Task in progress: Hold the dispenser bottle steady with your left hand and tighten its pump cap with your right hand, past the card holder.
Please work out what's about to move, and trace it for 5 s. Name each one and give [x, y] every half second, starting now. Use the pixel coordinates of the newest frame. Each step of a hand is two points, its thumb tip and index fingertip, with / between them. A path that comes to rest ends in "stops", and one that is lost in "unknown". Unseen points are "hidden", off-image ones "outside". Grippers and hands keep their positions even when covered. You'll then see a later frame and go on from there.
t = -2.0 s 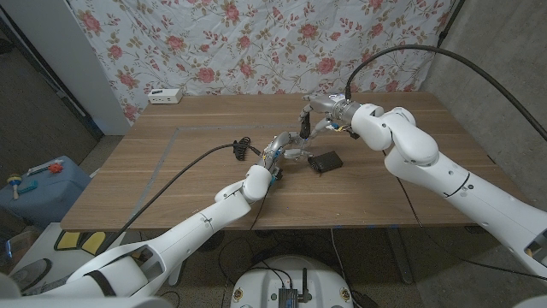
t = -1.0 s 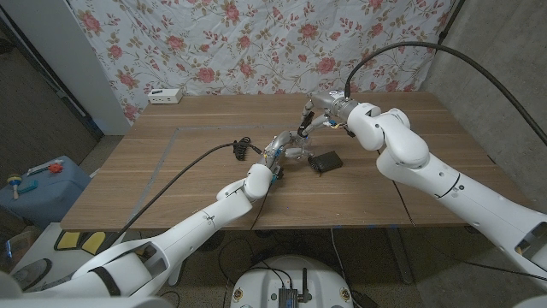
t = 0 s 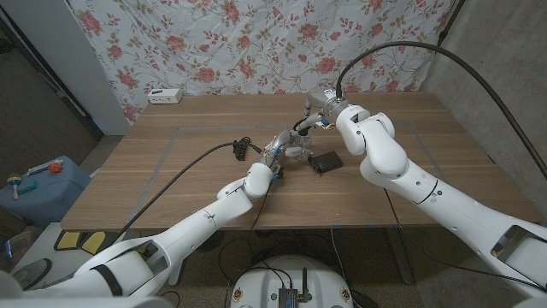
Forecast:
right hand: [297, 129]/[307, 117] [296, 127]/[308, 117] [294, 123]/[307, 115] [291, 118]/[307, 112] [291, 115]/[307, 107] [292, 115]/[306, 104] [297, 119]/[306, 104] [298, 125]/[308, 111] [299, 128]/[312, 116] stops

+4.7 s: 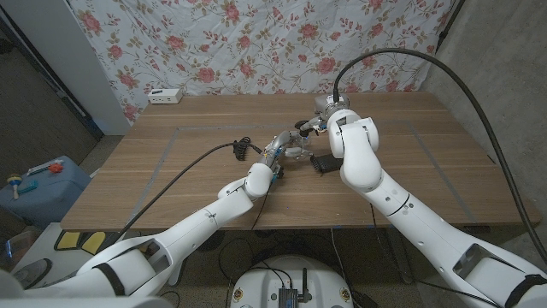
right hand: [300, 128]/[315, 118] [300, 128]/[316, 118] [300, 126]/[316, 117] [300, 125]/[316, 116] [300, 122]/[315, 115] [300, 121]/[315, 115] [300, 120]/[314, 114] [301, 120]/[314, 113] [297, 118]/[313, 112] [294, 116]/[314, 108] [299, 114]/[319, 105]

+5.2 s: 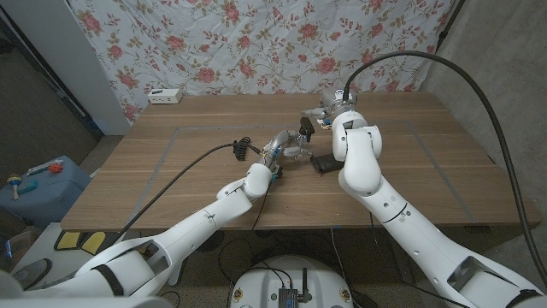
right hand: [302, 113]/[320, 104] [312, 117]/[319, 103] [320, 120]/[318, 102] [323, 123]/[313, 105] [322, 125]/[308, 110] [320, 129]/[304, 115] [319, 130]/[304, 117] [319, 130]/[304, 120] [317, 131]/[303, 121] [314, 131]/[302, 121] [311, 131]/[301, 121]

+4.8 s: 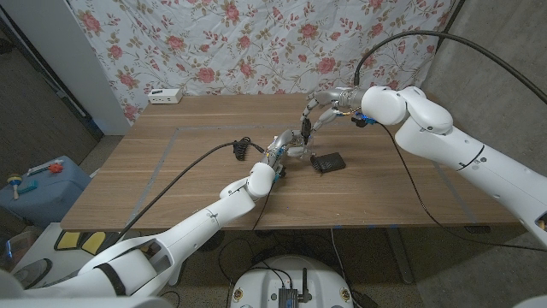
right hand: [312, 131]/[301, 121] [310, 131]/[303, 121] [307, 131]/[304, 121] [305, 129]/[305, 120] [302, 127]/[306, 119] [300, 127]/[307, 119] [299, 126]/[308, 119] [298, 125]/[309, 118] [297, 124]/[310, 117] stops

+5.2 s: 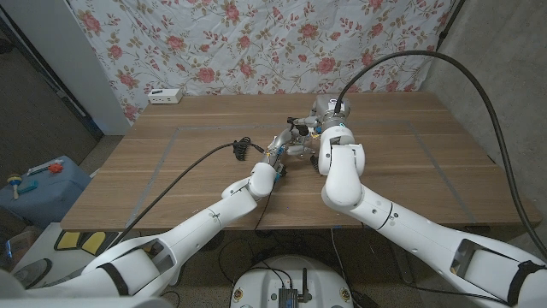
clear spray bottle with black pump cap: [303, 139] [303, 139] [303, 140] [303, 140] [303, 140] [301, 139] [299, 138] [297, 137] [291, 137] [285, 137] [278, 138]
left hand: [315, 152]/[308, 137] [315, 152]/[308, 137] [315, 153]/[308, 137] [315, 153]/[308, 138] [314, 153]/[307, 138] [313, 153]/[305, 137] [312, 151]/[303, 136] [311, 148]/[301, 134] [308, 146]/[297, 133] [303, 146]/[290, 133] [296, 148]/[282, 135]
right hand: [293, 121]/[310, 115] [295, 121]/[311, 114] [295, 120]/[313, 113] [294, 119]/[314, 112] [294, 117]/[316, 111] [295, 113]/[317, 108] [301, 108]/[320, 105] [308, 103]/[324, 102] [312, 99]/[327, 98] [315, 98]/[325, 99] [318, 98]/[325, 100]

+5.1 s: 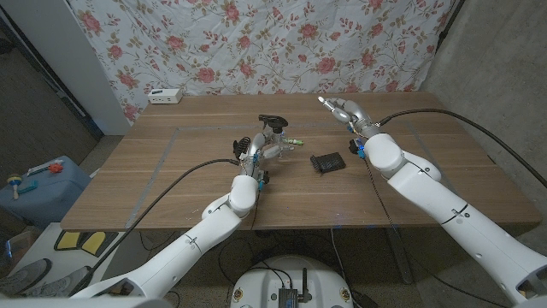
clear spray bottle with black pump cap: [277, 139] [271, 140] [267, 141] [264, 142] [262, 144] [264, 143] [266, 142] [268, 141] [268, 143] stops
left hand: [294, 148]/[280, 135] [288, 150]/[275, 137] [283, 151]/[272, 139] [279, 154]/[269, 139] [278, 154]/[267, 140] [279, 154]/[267, 140] [280, 153]/[268, 139] [282, 152]/[269, 138] [282, 155]/[270, 140] stops
right hand: [319, 98]/[326, 100] [323, 97]/[329, 101] [327, 96]/[332, 102] [328, 98]/[334, 104] [330, 98]/[335, 104] [332, 99]/[337, 105] [335, 101]/[339, 106] stops

